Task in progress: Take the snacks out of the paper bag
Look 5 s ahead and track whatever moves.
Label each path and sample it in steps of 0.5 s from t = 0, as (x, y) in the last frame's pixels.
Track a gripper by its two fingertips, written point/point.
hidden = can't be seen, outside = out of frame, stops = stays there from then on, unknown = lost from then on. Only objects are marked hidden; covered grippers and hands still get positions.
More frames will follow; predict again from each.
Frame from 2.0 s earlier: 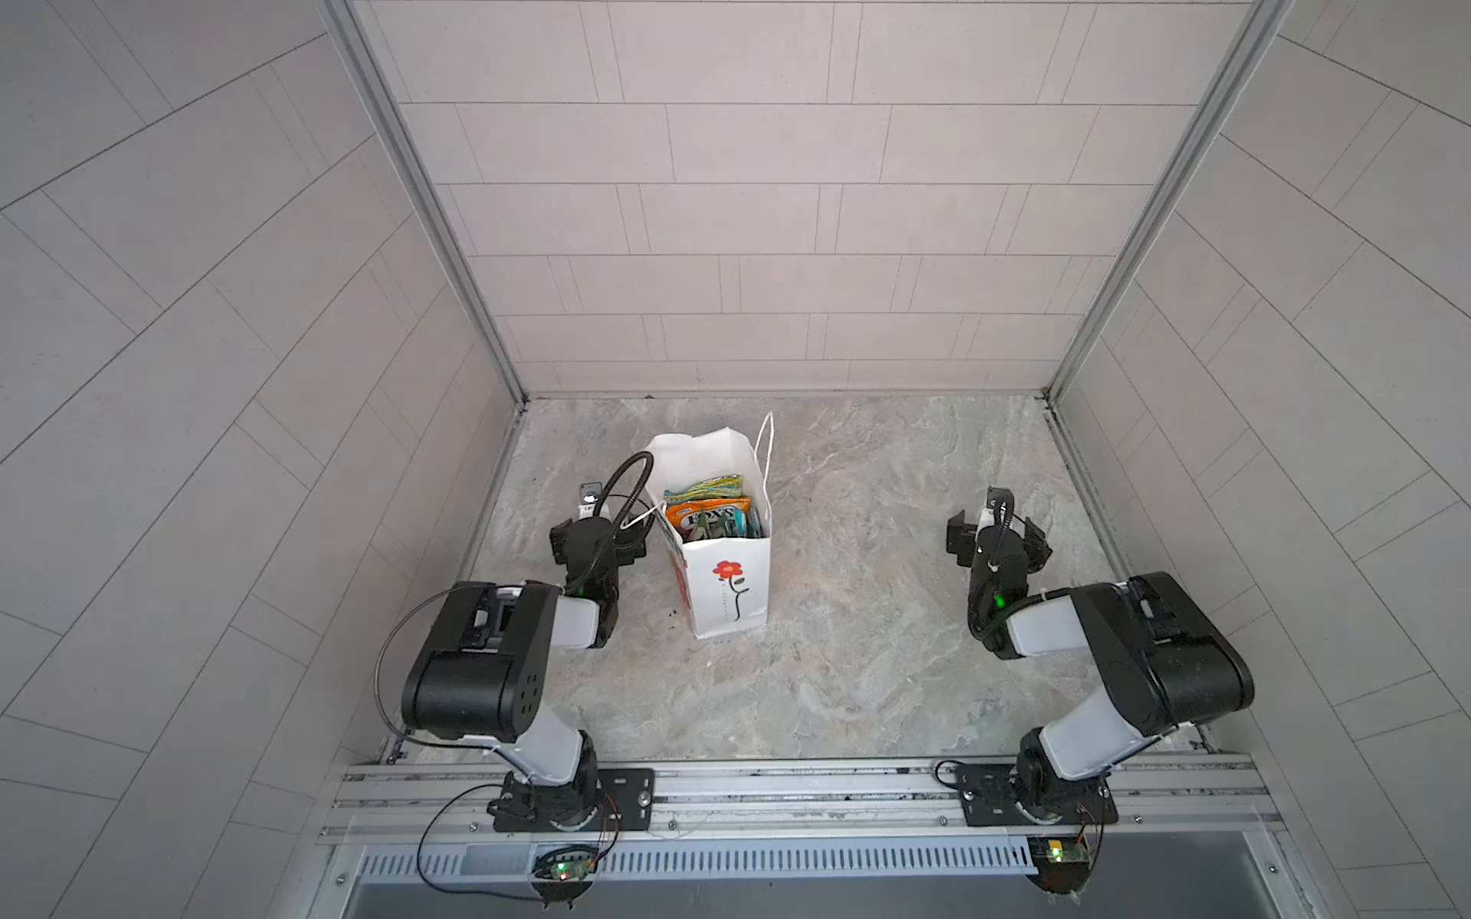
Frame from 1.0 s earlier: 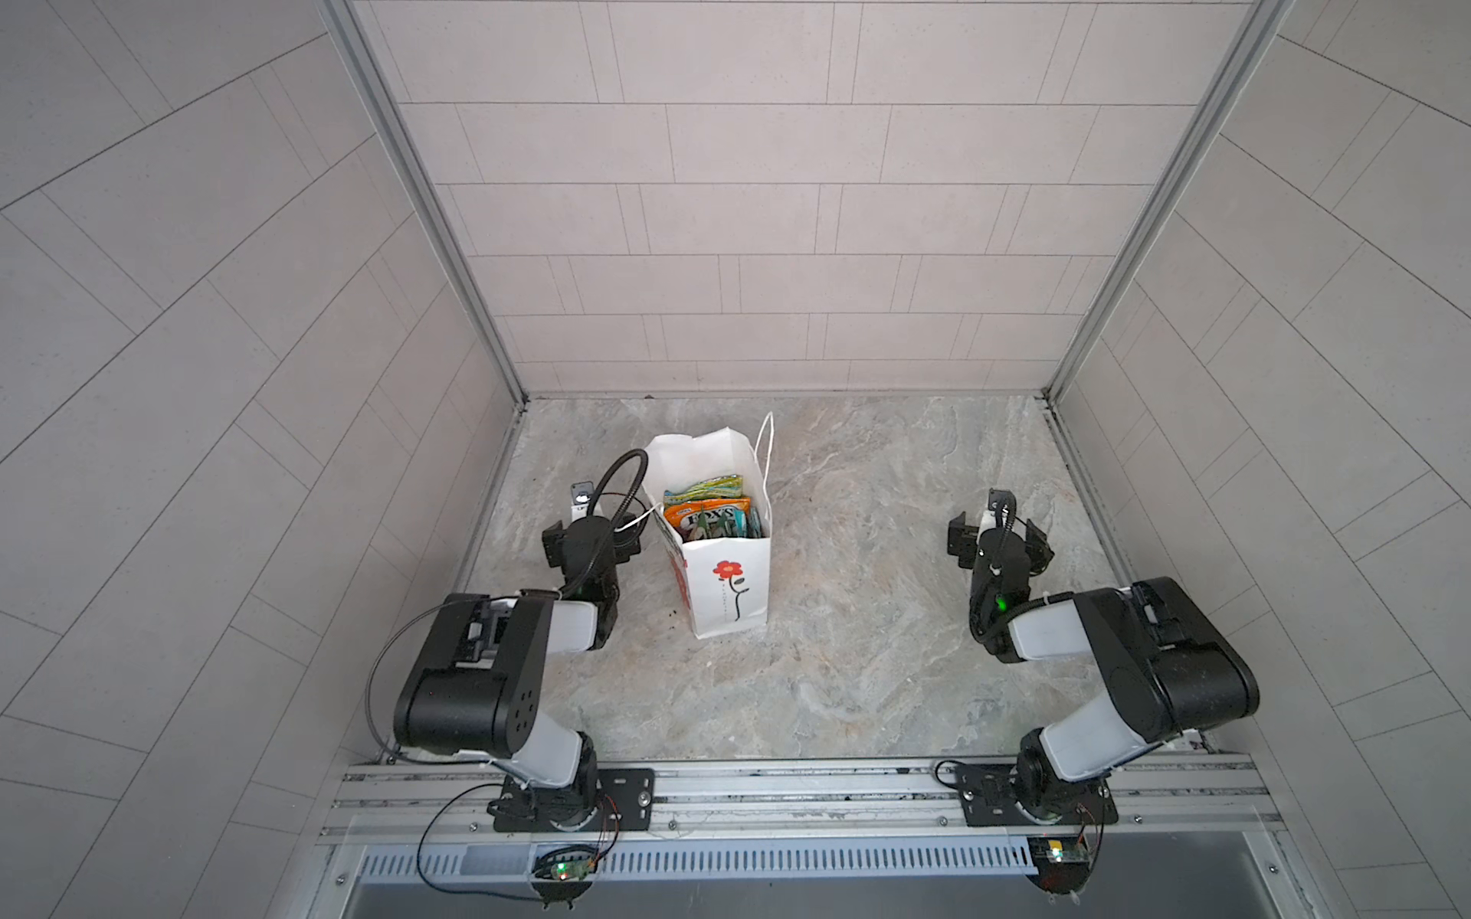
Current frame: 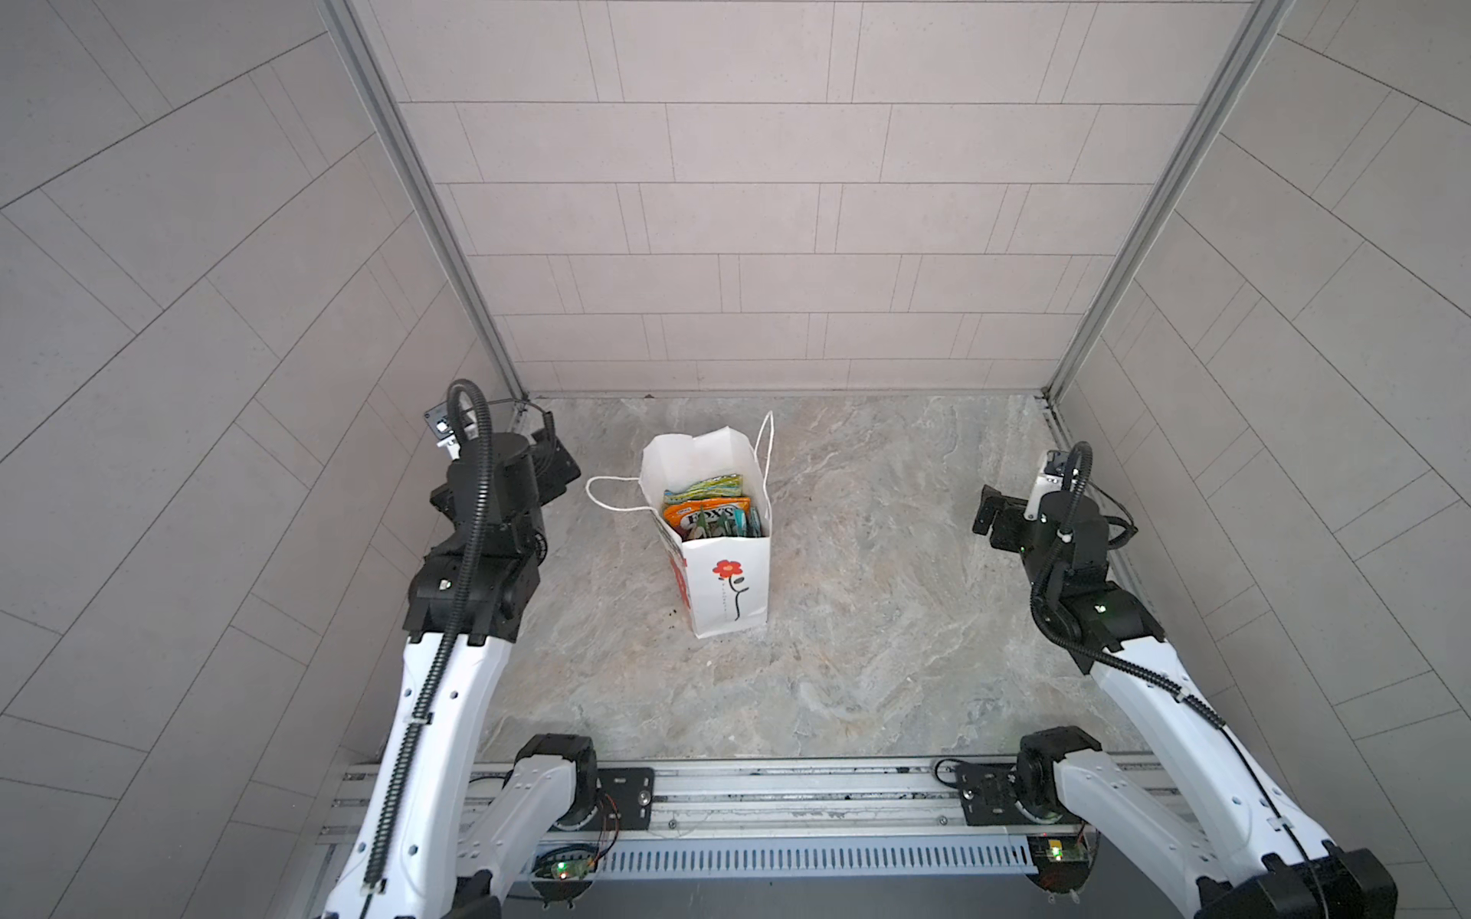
white paper bag with flower print: (717, 533) (717, 533) (717, 533) (717, 533) (719, 531) (723, 514) (729, 492) (725, 473) (728, 468) (739, 482) (761, 522)
orange candy packet: (710, 512) (710, 512) (710, 512) (711, 512) (713, 512) (726, 499) (738, 482) (732, 463) (735, 458) (751, 476) (766, 506)
yellow-green candy packet: (706, 494) (706, 494) (706, 494) (706, 494) (711, 494) (731, 483) (752, 468) (748, 450) (751, 447) (766, 465) (782, 498)
green candy packet: (713, 522) (713, 522) (713, 522) (713, 522) (716, 522) (727, 509) (737, 495) (727, 478) (727, 473) (739, 487) hidden
teal candy packet: (717, 531) (717, 531) (717, 531) (717, 531) (720, 531) (729, 520) (735, 506) (723, 489) (724, 484) (735, 497) hidden
left gripper: (538, 425)/(554, 414) (607, 464)/(617, 481) (616, 471)/(623, 491) (615, 476)/(617, 487) (641, 441)/(643, 449) (669, 401)/(671, 407) (697, 369)/(698, 376) (715, 358)/(715, 365) (734, 375)/(734, 382) (769, 412)/(769, 419) (796, 443)/(796, 450)
right gripper: (984, 487)/(1023, 492) (959, 532)/(964, 500) (952, 540)/(950, 501) (941, 545)/(937, 506) (895, 567)/(881, 531) (842, 577)/(822, 543) (795, 572)/(776, 541) (764, 557)/(747, 527) (770, 553)/(757, 523) (847, 550)/(839, 519) (889, 546)/(870, 505)

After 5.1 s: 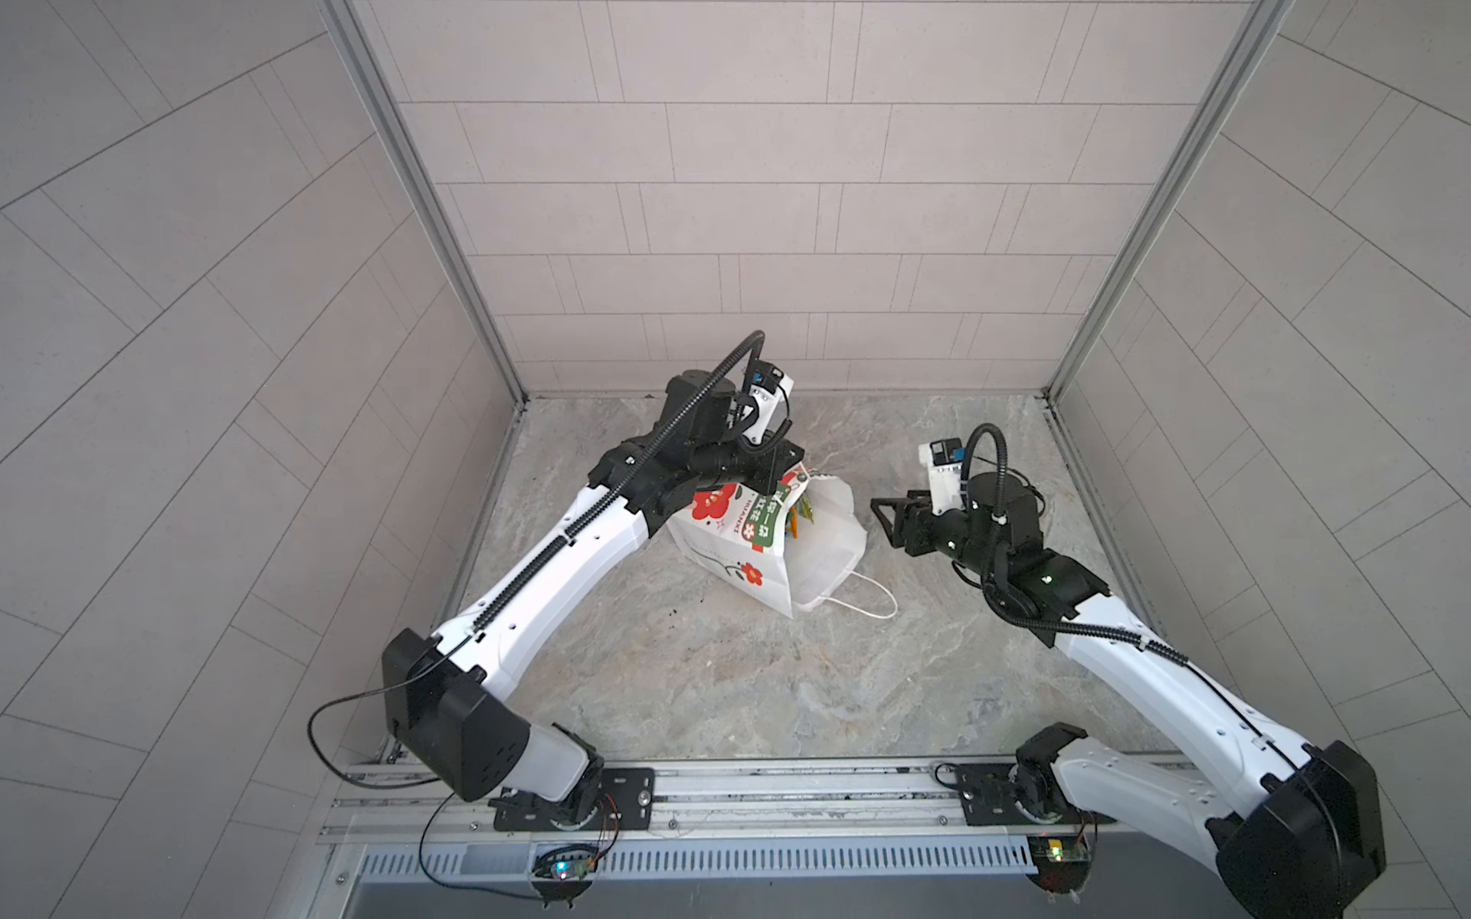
orange candy packet: (770, 515) (770, 515) (768, 510) (765, 510) (764, 509) (762, 507) (768, 505) (786, 503) (807, 505) (834, 530) (874, 528)
left gripper: (802, 450)/(802, 457) (795, 453)/(795, 459) (784, 446)/(784, 453) (786, 443)/(786, 450) (782, 441)/(782, 448) (777, 438)/(777, 445) (773, 434)/(773, 441) stops
right gripper: (894, 545)/(871, 501) (848, 588)/(814, 554) (811, 590)/(795, 570) (787, 553)/(774, 529) (780, 541)/(771, 524) (775, 532)/(771, 521) (782, 526)/(780, 519) (807, 526)/(804, 519) (839, 531)/(837, 524) (872, 515)/(869, 509) (907, 509)/(905, 501)

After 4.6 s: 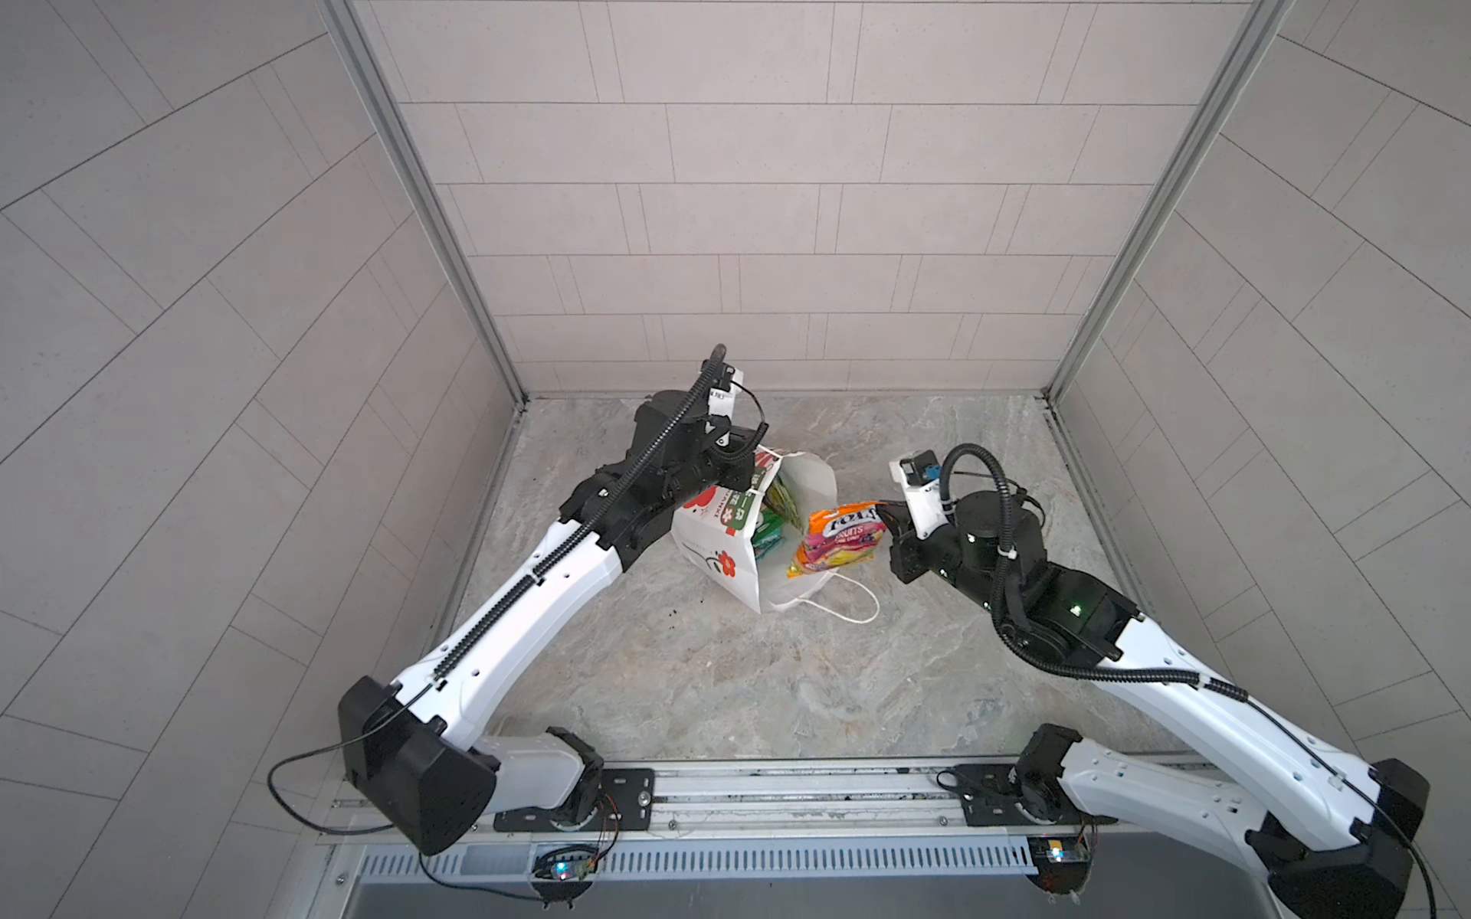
orange candy packet: (839, 535) (883, 526) (926, 517) (921, 505) (916, 494) (914, 485) (922, 485) stops
right gripper: (878, 512)/(876, 505) (914, 508)/(912, 500) (949, 503)/(949, 494) (948, 494)/(948, 485) (946, 485)/(946, 476) (947, 478)/(946, 467) (960, 478)/(954, 459) (941, 509)/(923, 480) (874, 569)/(841, 533) (824, 582)/(794, 549) (798, 565)/(779, 533)

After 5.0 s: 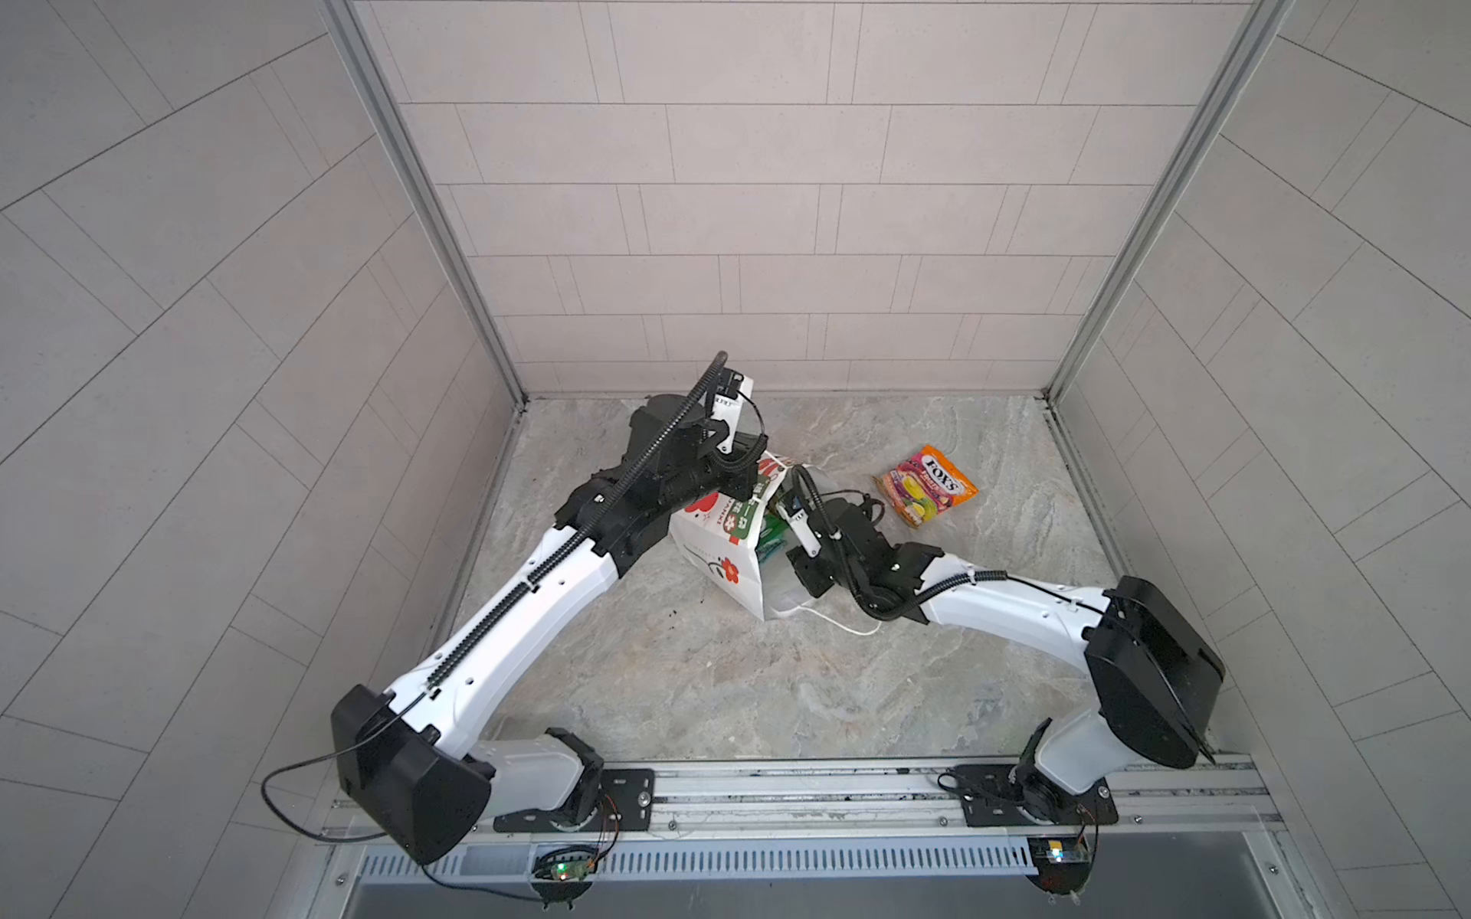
yellow-green candy packet: (770, 508) (765, 504) (759, 500) (753, 496) (761, 497) (781, 497) (803, 494) (836, 479) (889, 478) (950, 489) (979, 513)
right gripper: (798, 565)/(779, 533) (786, 552)/(769, 520) (775, 534)/(763, 509) (767, 518)/(762, 505) (776, 515)/(774, 508) (804, 516)/(802, 509) (839, 509)/(837, 501) (878, 486)/(875, 477) (927, 482)/(926, 473) (982, 497)/(984, 488) (1004, 524)/(1007, 515)

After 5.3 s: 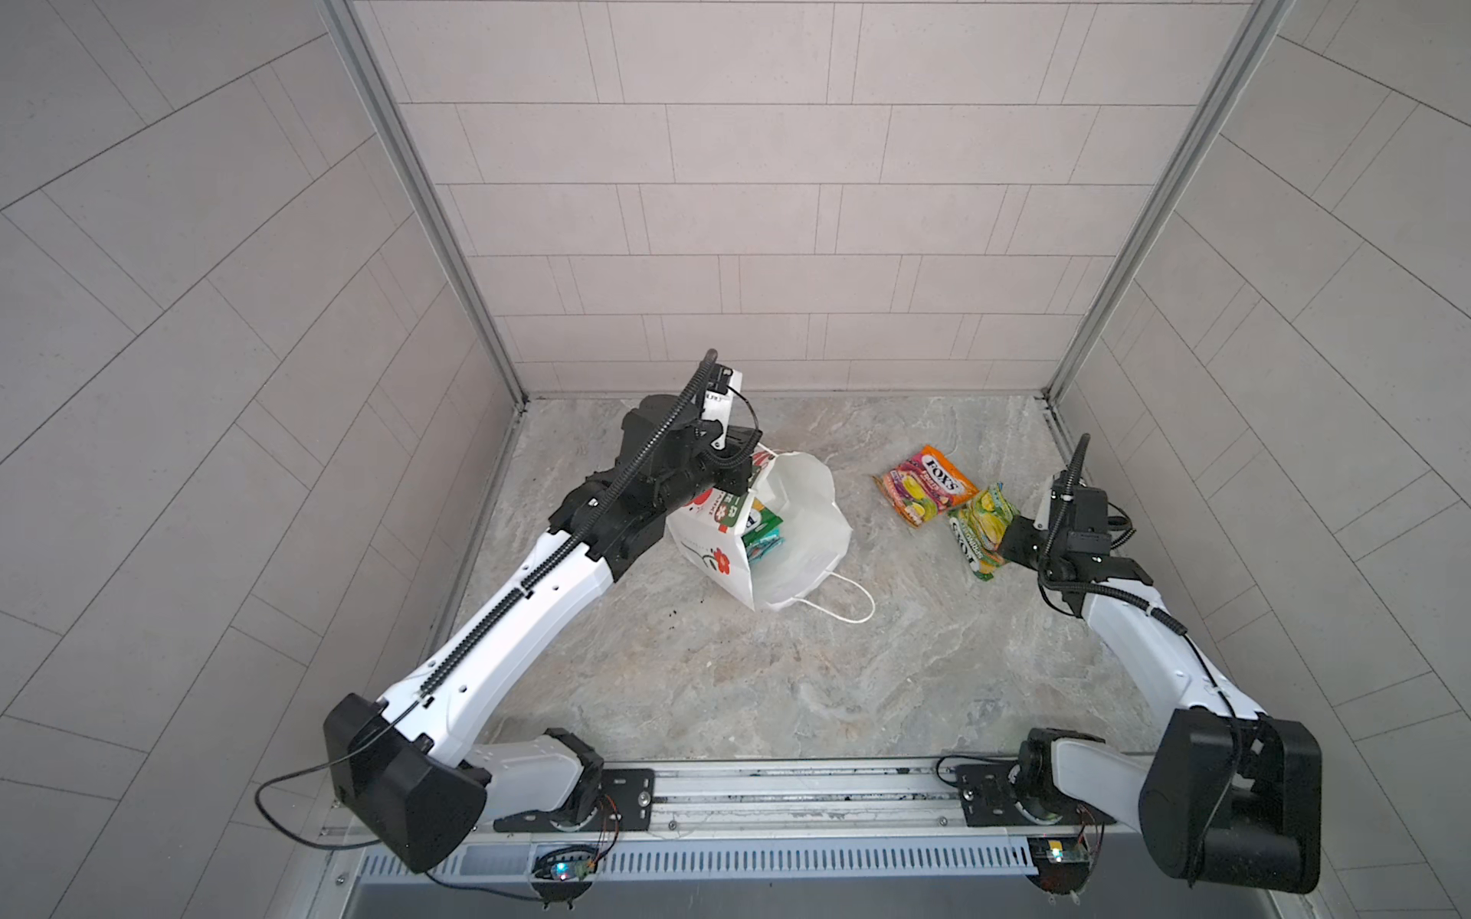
yellow-green candy packet: (984, 531) (994, 535) (998, 533) (1001, 531) (1008, 531) stops
right gripper: (1004, 542)/(1007, 533) (1014, 539)/(1016, 530) (1018, 533)/(1021, 523) (1020, 533)/(1025, 513) (1020, 534)/(1027, 501) (944, 546)/(921, 507) (856, 586)/(821, 553) (806, 593)/(775, 565) (783, 575)/(764, 545) (765, 560)/(752, 533) (752, 549)/(746, 529)

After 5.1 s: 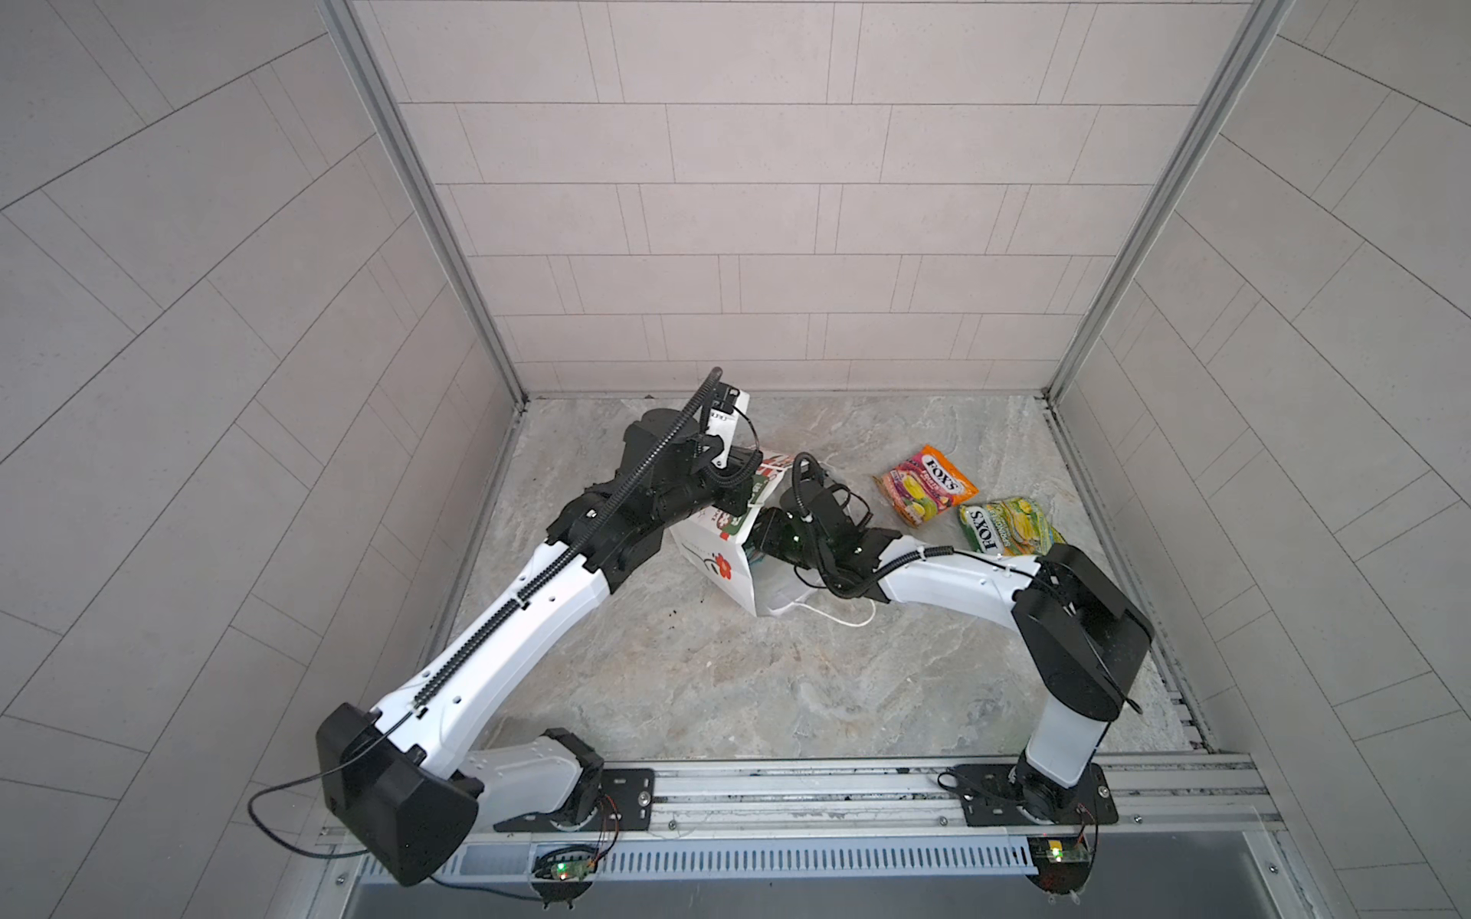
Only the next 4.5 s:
green candy packet: (758, 533) (753, 531) (752, 533) (765, 535) (796, 533) (846, 512) (900, 485) (934, 494) (920, 531) (876, 519)
right gripper: (749, 547)/(745, 528) (744, 537)/(743, 528) (750, 524)/(750, 517) (772, 526)/(772, 519) (795, 518)/(795, 512) (845, 494)/(846, 487) (902, 465)/(903, 458) (936, 472)/(939, 465) (921, 509)/(923, 502) (870, 500)/(872, 493)

